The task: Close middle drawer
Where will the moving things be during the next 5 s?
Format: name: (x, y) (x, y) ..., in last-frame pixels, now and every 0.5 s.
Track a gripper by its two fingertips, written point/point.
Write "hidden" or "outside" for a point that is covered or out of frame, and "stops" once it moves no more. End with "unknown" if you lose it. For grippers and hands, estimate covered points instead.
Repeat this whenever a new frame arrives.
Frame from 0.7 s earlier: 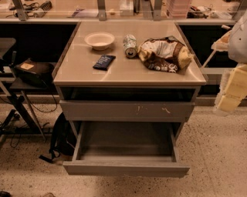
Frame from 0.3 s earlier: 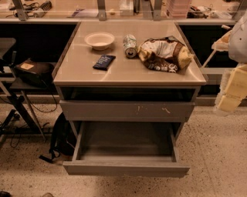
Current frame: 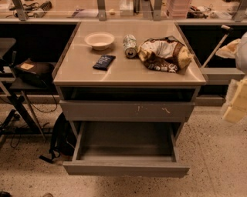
gray middle drawer: (126, 149) (126, 149) (126, 149) (126, 149) (126, 149) (126, 149) (126, 149) (126, 149) (126, 147) (126, 144) (126, 140)
robot gripper: (217, 54)/(227, 120) (210, 80)/(215, 157) (191, 112)/(191, 183) (171, 149)/(169, 195) (166, 168)/(164, 195) (164, 176)/(162, 195) (165, 183)/(162, 195) (162, 182)/(158, 195) (159, 177)/(153, 195) (156, 171)/(149, 195) (154, 165)/(146, 195)

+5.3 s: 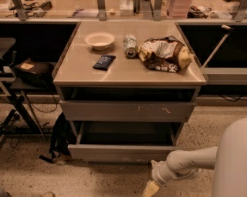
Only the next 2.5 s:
gray middle drawer: (126, 137) (126, 135) (126, 133) (126, 131) (126, 128) (125, 126)
robot gripper: (152, 161)/(145, 195) (152, 158)/(145, 192) (152, 154)/(145, 187) (152, 150)/(145, 181) (152, 147)/(144, 176) (151, 143)/(143, 171)

